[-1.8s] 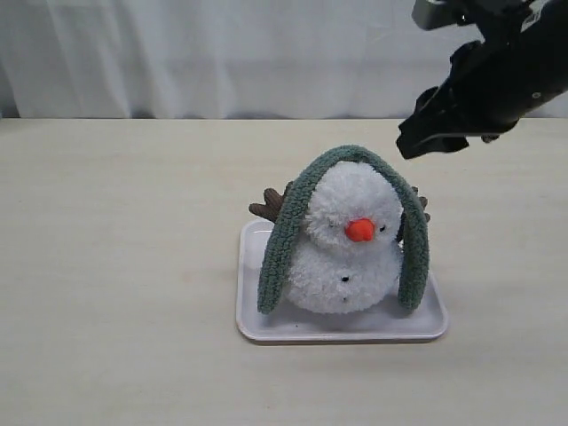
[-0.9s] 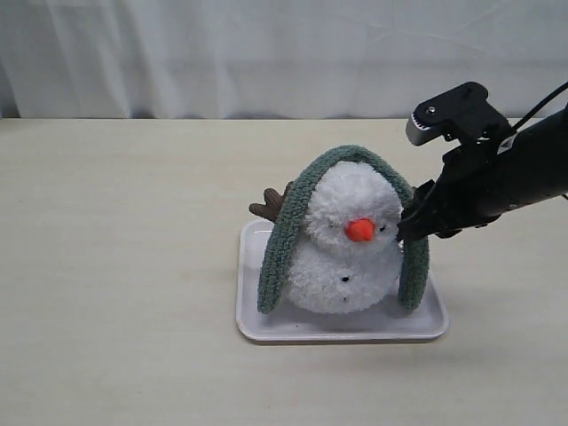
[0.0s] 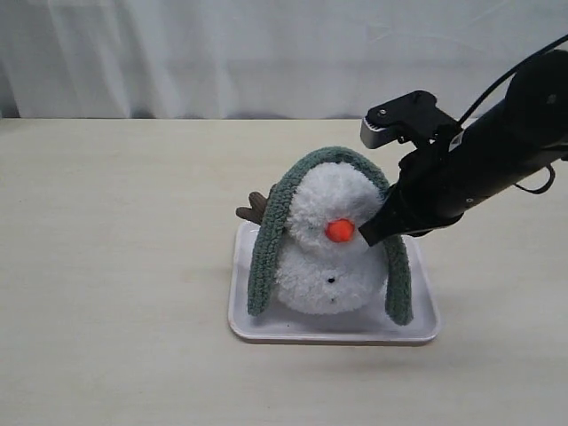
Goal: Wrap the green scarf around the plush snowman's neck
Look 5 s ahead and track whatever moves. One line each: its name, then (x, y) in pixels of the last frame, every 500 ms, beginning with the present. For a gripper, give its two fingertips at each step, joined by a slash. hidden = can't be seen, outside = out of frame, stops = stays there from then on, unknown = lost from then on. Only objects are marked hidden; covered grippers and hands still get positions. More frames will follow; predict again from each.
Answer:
green scarf: (330, 235) (330, 233) (330, 240) (330, 246) (330, 247) (330, 248) (332, 253) (334, 259) stops
white plush snowman: (329, 237) (331, 236) (332, 237) (332, 237) (332, 237) (332, 237) (334, 241) stops
robot's right gripper: (381, 227)/(383, 225) (388, 216)/(391, 215) (389, 243)/(392, 242) (383, 251)/(418, 238) (319, 209)/(346, 196) (311, 138)/(315, 136) (303, 183)/(306, 182) (302, 174)/(305, 172) (267, 191)/(285, 183) (273, 190)/(294, 183) (273, 221)/(293, 213)

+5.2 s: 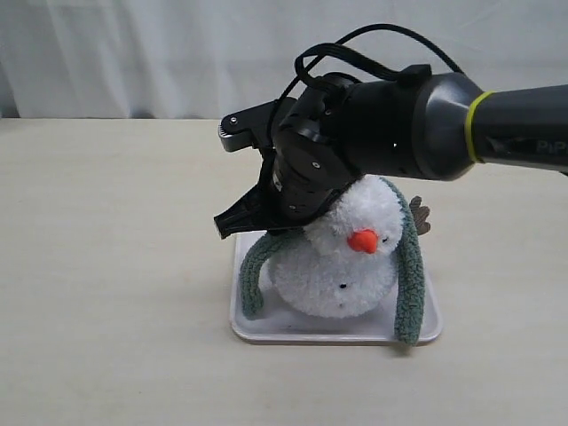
green scarf: (333, 261) (333, 256) (333, 256) (333, 256) (333, 256) (318, 245) (316, 231) stops
white plush snowman: (336, 244) (335, 241) (335, 241) (335, 241) (335, 241) (331, 229) (328, 209) stops
white rectangular tray: (335, 282) (335, 282) (335, 282) (335, 282) (335, 282) (327, 269) (324, 256) stops
robot's right gripper: (272, 223)/(292, 215) (232, 235)/(277, 220) (215, 306)/(262, 283) (215, 316)/(263, 299) (222, 292)/(269, 281) (218, 301)/(259, 293) (229, 290)/(256, 286) (217, 279)/(251, 270) (272, 211)/(309, 197) (387, 169)/(401, 167) (378, 196)/(382, 196)

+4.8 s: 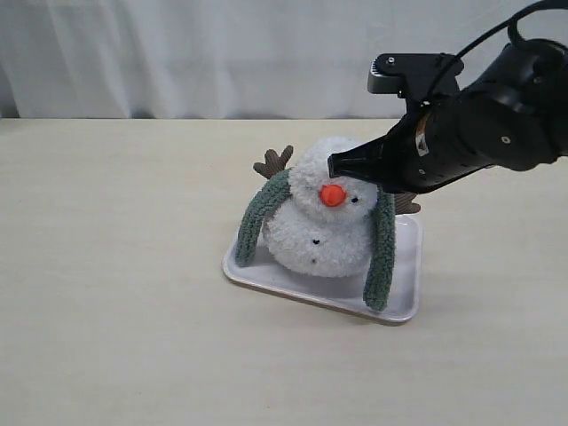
green scarf: (316, 231) (317, 231) (318, 232) (318, 232) (318, 232) (318, 232) (316, 234) (316, 238) (327, 246) (340, 249) (346, 250)
white plush snowman: (328, 209) (328, 209) (328, 209) (328, 209) (328, 209) (328, 209) (324, 213) (321, 221) (329, 233) (342, 236) (349, 237)
white rectangular tray: (324, 256) (324, 256) (324, 256) (324, 256) (324, 256) (324, 256) (321, 259) (319, 265) (330, 276) (343, 280) (350, 282)
robot's right gripper: (380, 178)/(383, 177) (375, 214)/(379, 214) (361, 201)/(381, 199) (389, 279)/(437, 278) (419, 263)/(446, 271) (404, 274)/(432, 280) (404, 279)/(417, 282) (406, 278)/(416, 279) (417, 285)/(427, 286) (433, 287)/(443, 287) (438, 297)/(467, 297)

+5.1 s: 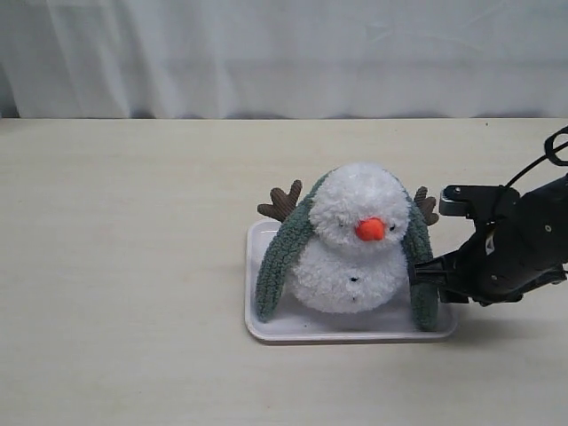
green scarf: (347, 250) (347, 250) (347, 250) (347, 250) (347, 250) (346, 254) (341, 267) (340, 264) (342, 262) stops
robot's right gripper: (441, 292)/(474, 292) (433, 259)/(466, 255) (393, 251)/(423, 242) (395, 261)/(433, 245) (407, 296)/(442, 277) (420, 293)/(424, 292) (410, 328)/(413, 328) (397, 328)/(417, 324) (378, 319)/(425, 315) (267, 347)/(313, 330) (231, 327)/(274, 311)

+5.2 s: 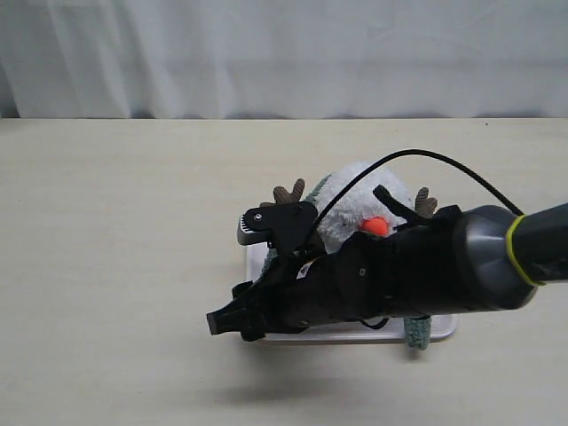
green scarf: (344, 260) (347, 259) (348, 256) (349, 250) (349, 248) (348, 249) (353, 253) (362, 255) (375, 257) (370, 256) (370, 256)
white plush snowman: (351, 237) (353, 236) (354, 232) (354, 226) (355, 224) (355, 224) (355, 228) (355, 232) (354, 234) (354, 228) (354, 228)
white rectangular tray: (350, 282) (352, 281) (353, 277) (354, 272) stops
robot's right gripper: (232, 315)/(274, 302) (241, 323)/(283, 314) (256, 311)/(297, 305) (258, 308)/(299, 303) (265, 291)/(295, 289) (270, 280)/(273, 280) (273, 332)/(276, 331) (337, 339)/(340, 336) (377, 336)/(379, 333) (370, 349)/(399, 321) (338, 181)/(342, 178)

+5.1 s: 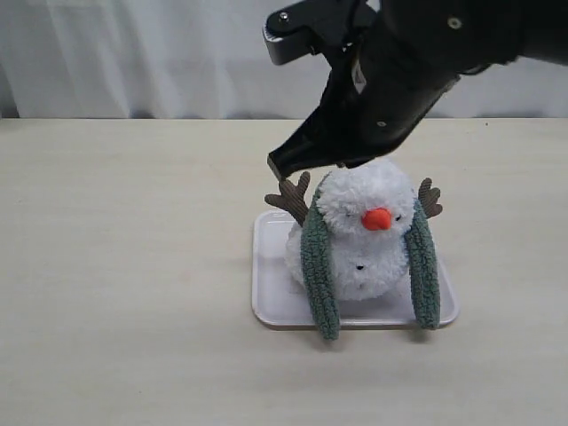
robot's right gripper: (337, 155)/(341, 153) (322, 184)/(326, 182) (318, 208)/(321, 206) (289, 191)/(305, 184) (298, 285)/(338, 264) (292, 319)/(335, 298) (334, 321)/(338, 318) (385, 294)/(388, 291) (387, 317)/(390, 314) (382, 326)/(386, 322) (376, 332)/(411, 305)

